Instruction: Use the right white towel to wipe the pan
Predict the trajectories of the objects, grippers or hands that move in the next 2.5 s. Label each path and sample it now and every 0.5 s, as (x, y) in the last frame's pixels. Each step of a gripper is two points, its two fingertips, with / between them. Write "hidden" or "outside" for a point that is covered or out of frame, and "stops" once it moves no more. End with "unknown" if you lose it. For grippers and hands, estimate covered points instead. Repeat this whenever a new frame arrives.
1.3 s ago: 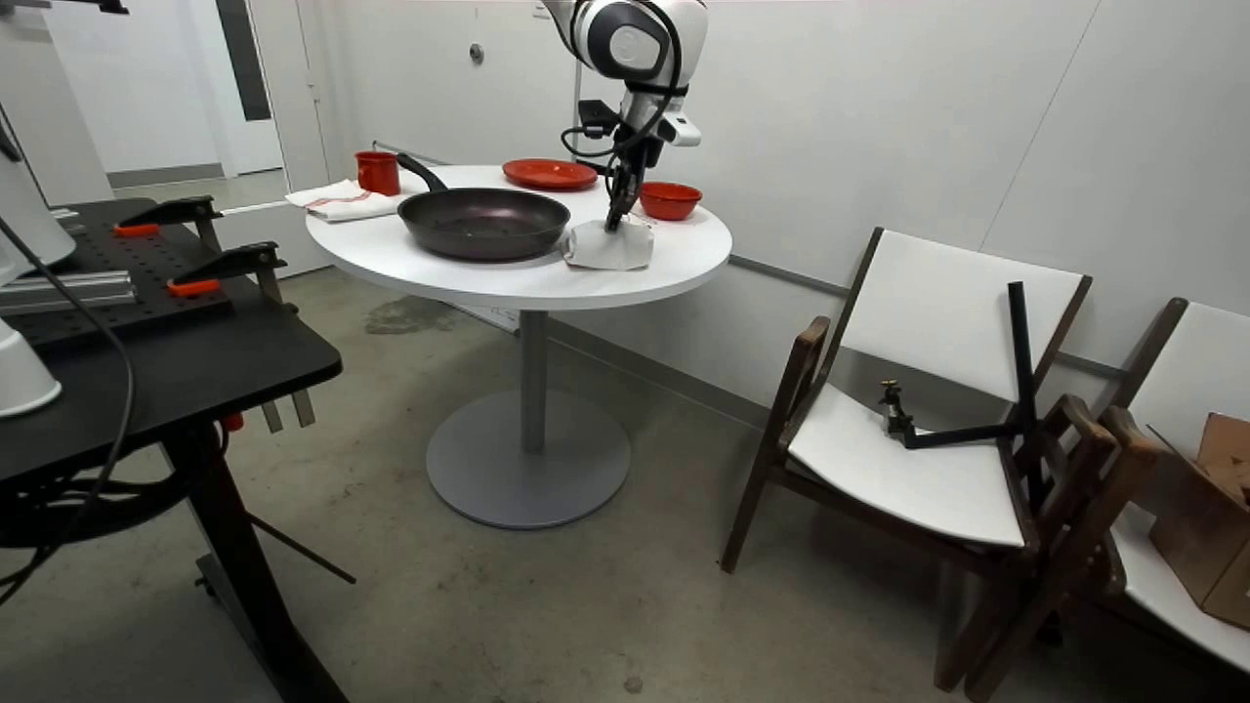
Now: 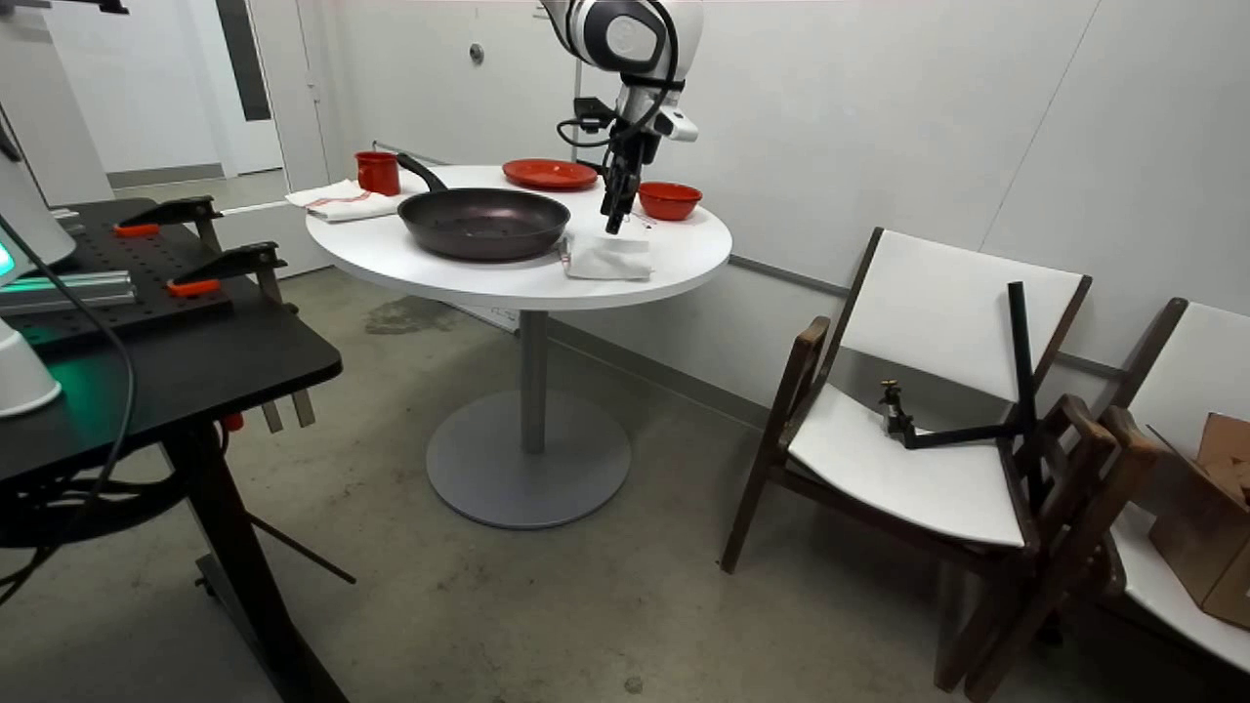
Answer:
gripper: (611, 235)/(605, 218) (612, 233)/(606, 216) (618, 198)/(610, 182) (586, 147)/(575, 128) (537, 123)/(526, 106) unknown

